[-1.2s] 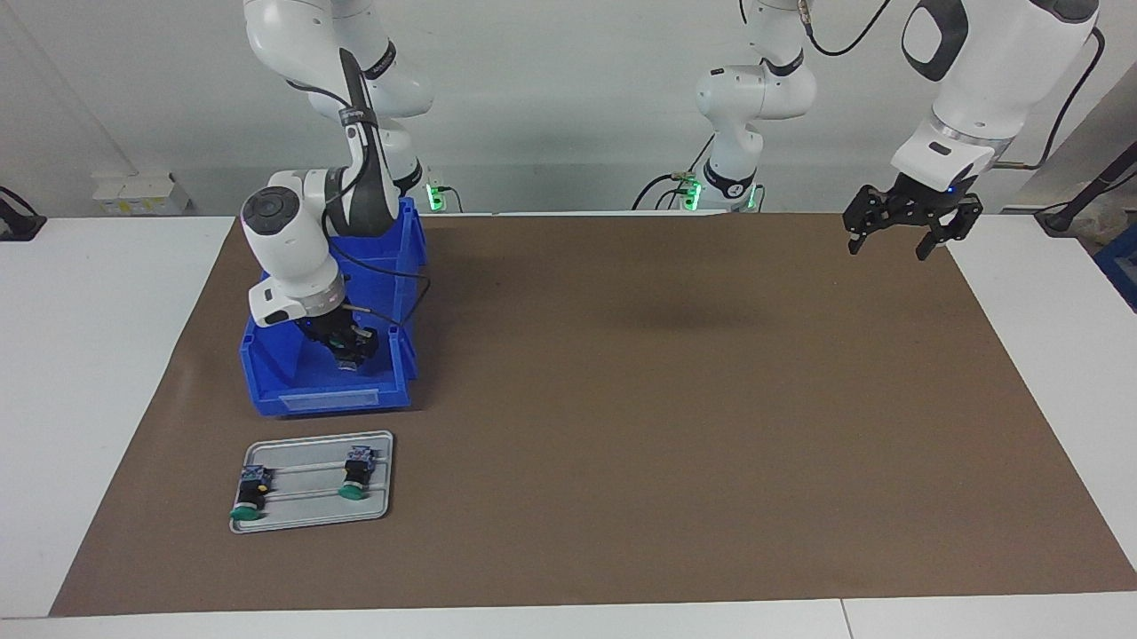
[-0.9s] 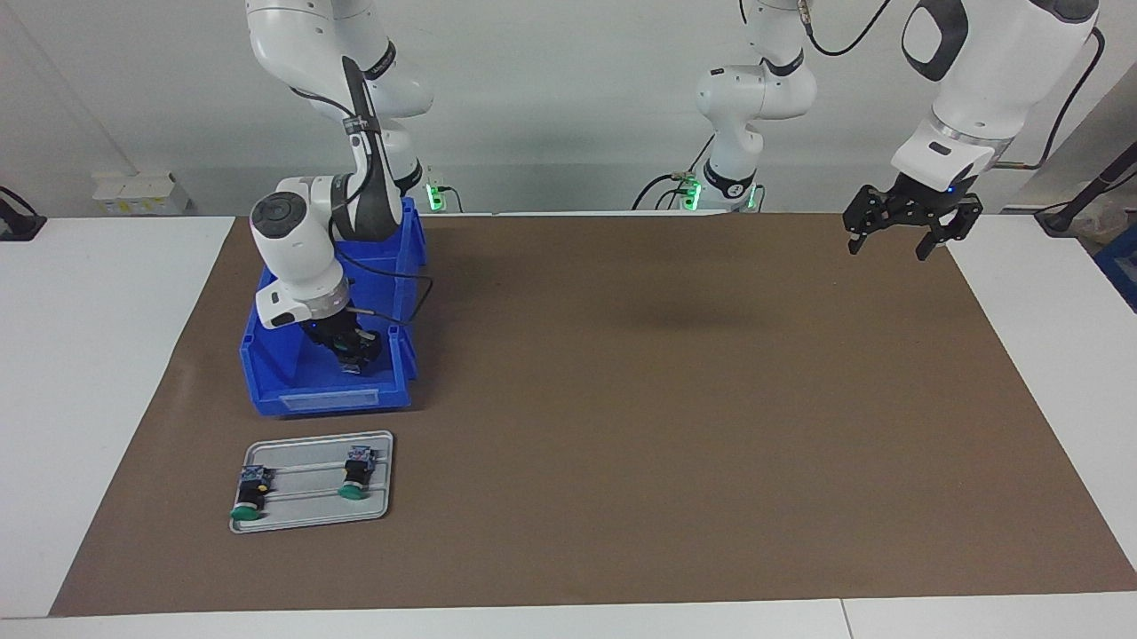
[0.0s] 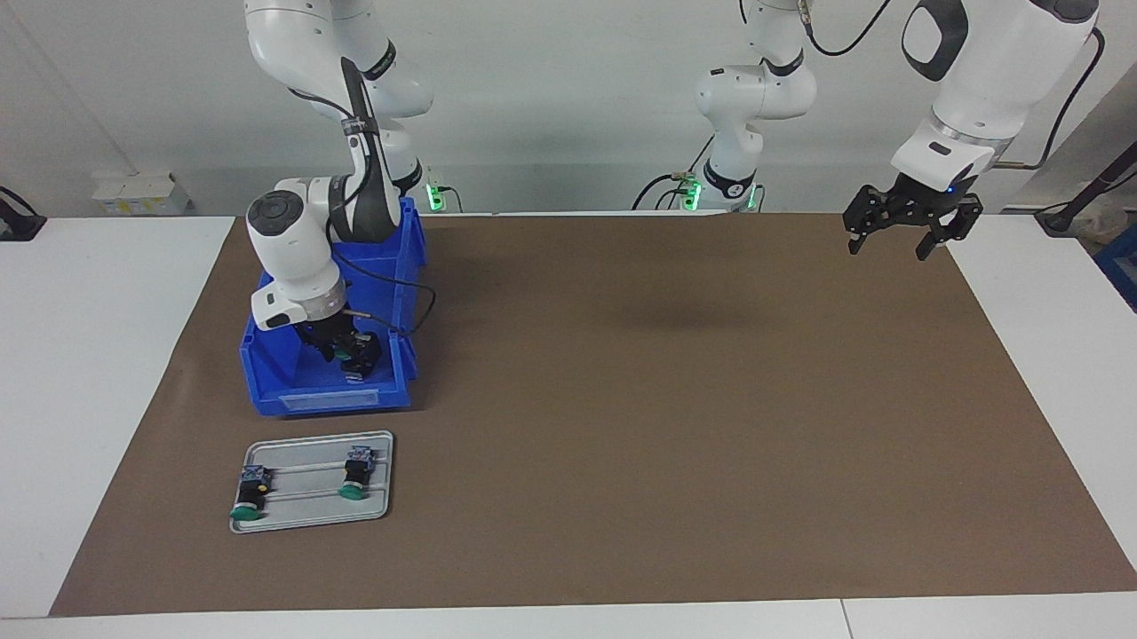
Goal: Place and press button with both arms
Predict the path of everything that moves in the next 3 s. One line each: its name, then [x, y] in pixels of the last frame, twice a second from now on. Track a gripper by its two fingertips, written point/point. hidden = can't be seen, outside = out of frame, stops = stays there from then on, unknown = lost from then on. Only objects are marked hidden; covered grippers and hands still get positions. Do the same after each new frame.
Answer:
robot's right gripper: [332, 360]/[368, 371] [294, 323]/[337, 336] [258, 262]/[312, 272] [243, 242]/[308, 247] [221, 264]/[288, 265] [216, 236]/[285, 236] [228, 241]/[294, 240]

